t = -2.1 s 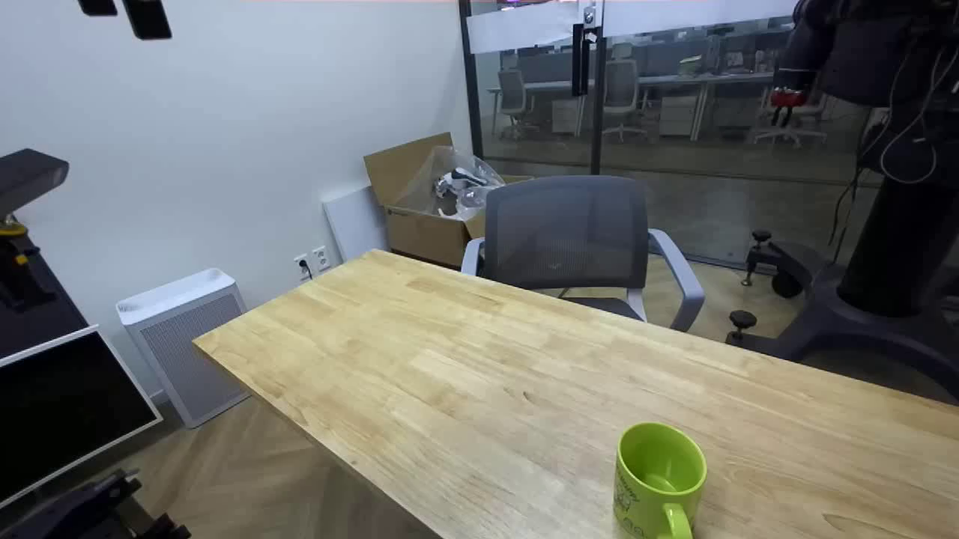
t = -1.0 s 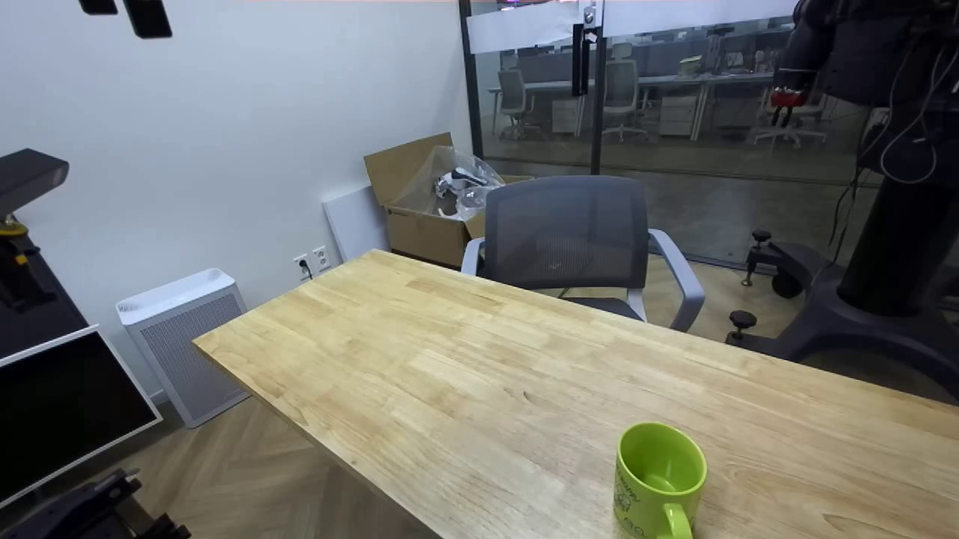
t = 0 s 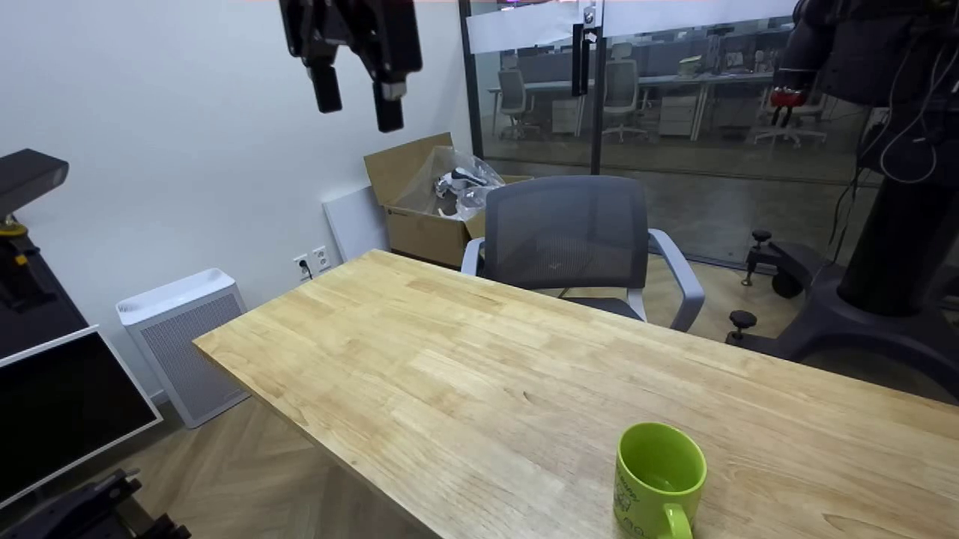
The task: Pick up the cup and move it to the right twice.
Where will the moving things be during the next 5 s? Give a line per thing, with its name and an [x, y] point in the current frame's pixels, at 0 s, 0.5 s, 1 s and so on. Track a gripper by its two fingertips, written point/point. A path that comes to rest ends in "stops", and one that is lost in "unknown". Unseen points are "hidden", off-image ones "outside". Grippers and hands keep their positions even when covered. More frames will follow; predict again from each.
gripper: [393, 127]/[336, 110] [480, 168]/[420, 148] [557, 190]/[487, 169] [615, 210]/[533, 189] [641, 220]/[553, 195] [640, 225]/[552, 200] [643, 301]/[557, 264] [658, 371]/[571, 326] [670, 406]/[584, 358] [665, 415]/[581, 365] [666, 449]/[581, 394]

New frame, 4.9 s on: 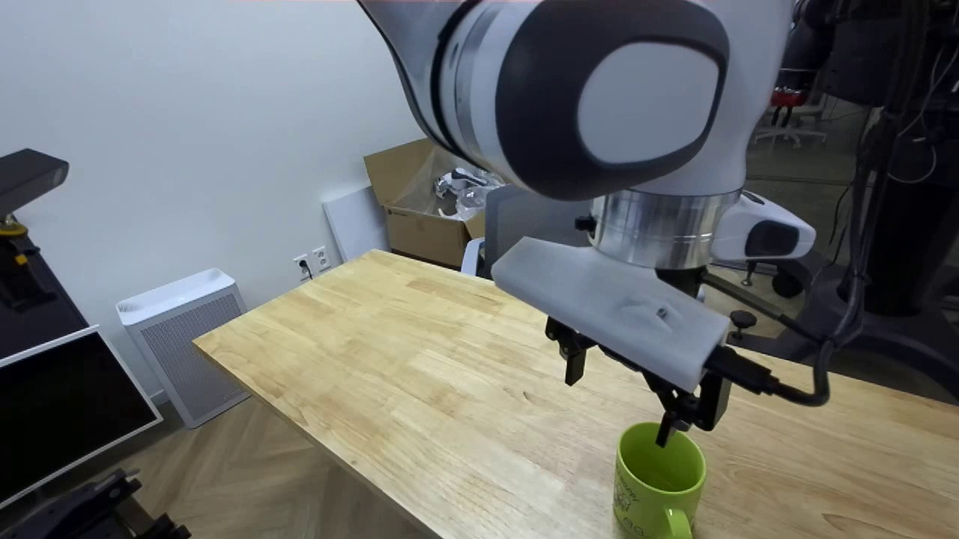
green mug: [659, 484] [659, 484] [659, 484] [659, 484] [659, 484] [658, 476] [656, 459] [654, 441] [639, 415] [597, 393] [561, 388]
gripper: [662, 438]/[579, 384] [664, 484]/[579, 427] [669, 449]/[587, 407] [663, 430]/[587, 395] [652, 458]/[580, 420] [642, 472]/[587, 441] [623, 475]/[605, 464] [615, 435]/[608, 431] [609, 389]/[602, 386] [570, 371]/[563, 369] [536, 369]/[530, 367]

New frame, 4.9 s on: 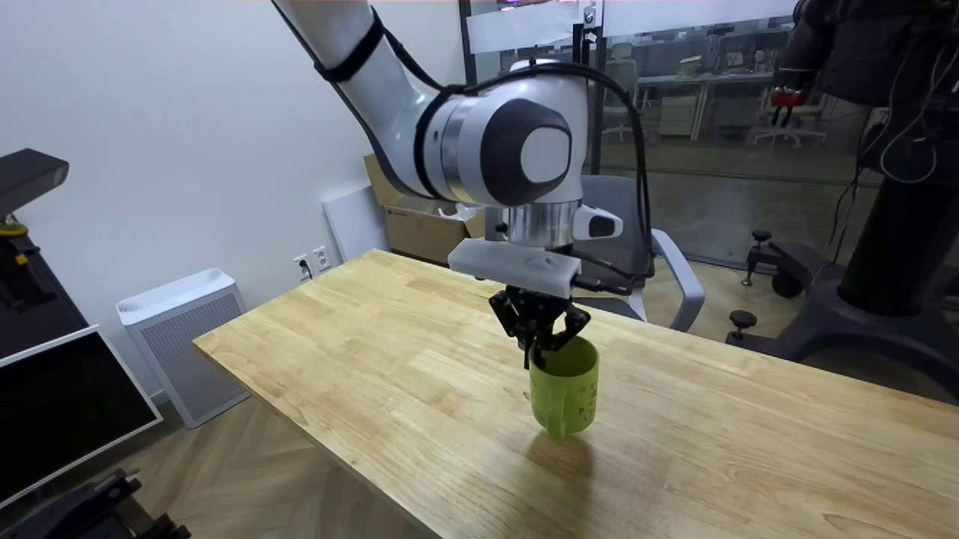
green mug: [563, 386] [550, 396] [547, 410] [547, 423] stops
gripper: [539, 369]/[533, 366] [527, 377]/[521, 374] [523, 391]/[518, 388] [522, 403]/[517, 400] [535, 413]/[517, 404] [559, 417]/[512, 395] [561, 371]/[506, 351] [555, 336]/[500, 319] [542, 367]/[489, 346] [535, 397]/[482, 373] [536, 410]/[483, 384]

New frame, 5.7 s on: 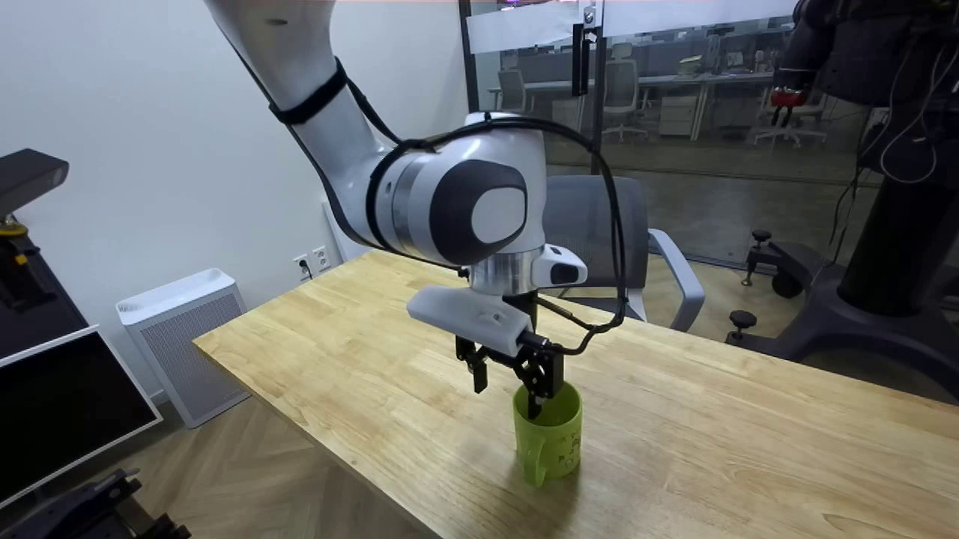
green mug: [547, 430] [542, 435] [533, 439] [542, 419] [534, 398] [488, 374] [447, 361] [435, 373] [434, 381] stops
gripper: [533, 413]/[483, 389] [521, 420]/[498, 408] [510, 421]/[504, 418] [526, 398]/[520, 395] [515, 380]/[509, 378] [470, 358]/[464, 357] [425, 346]/[420, 345] [415, 359]/[410, 358] [419, 368]/[411, 366] [442, 374]/[409, 365] [454, 348]/[407, 337]

